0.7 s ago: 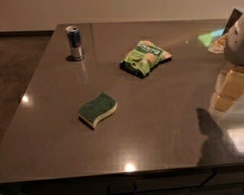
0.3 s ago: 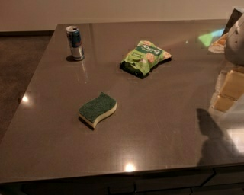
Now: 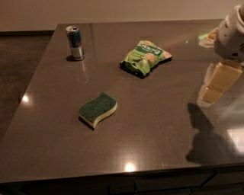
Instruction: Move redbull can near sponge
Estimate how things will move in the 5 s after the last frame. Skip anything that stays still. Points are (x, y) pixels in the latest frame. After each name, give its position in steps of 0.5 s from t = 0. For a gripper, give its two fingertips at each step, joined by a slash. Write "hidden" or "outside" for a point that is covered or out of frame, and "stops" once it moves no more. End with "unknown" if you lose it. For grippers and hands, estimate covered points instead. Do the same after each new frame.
robot gripper: (202, 104)/(207, 82) (174, 90)/(179, 70) (152, 80)/(158, 62) (132, 72)/(139, 56) (113, 63)/(121, 50) (98, 60)/(107, 47) (90, 57)/(98, 44) (81, 53)/(90, 41) (73, 50)/(83, 38) (66, 48)/(76, 36) (63, 46)/(74, 35)

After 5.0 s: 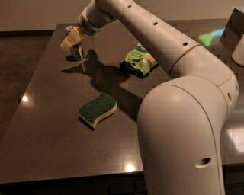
Red Bull can: (75, 43) (75, 43) (75, 43) (75, 43) (78, 42) (82, 40) (86, 53) (86, 62) (83, 70) (79, 77) (76, 82)
robot gripper: (63, 46)/(74, 35) (60, 46)/(71, 34) (61, 44)/(69, 33) (65, 40)/(69, 32) (69, 37)/(72, 31) (74, 36)/(76, 29) (79, 51)/(80, 42) (80, 61)/(80, 51) (77, 70)/(77, 59) (74, 78)/(73, 66) (70, 84)/(70, 72)

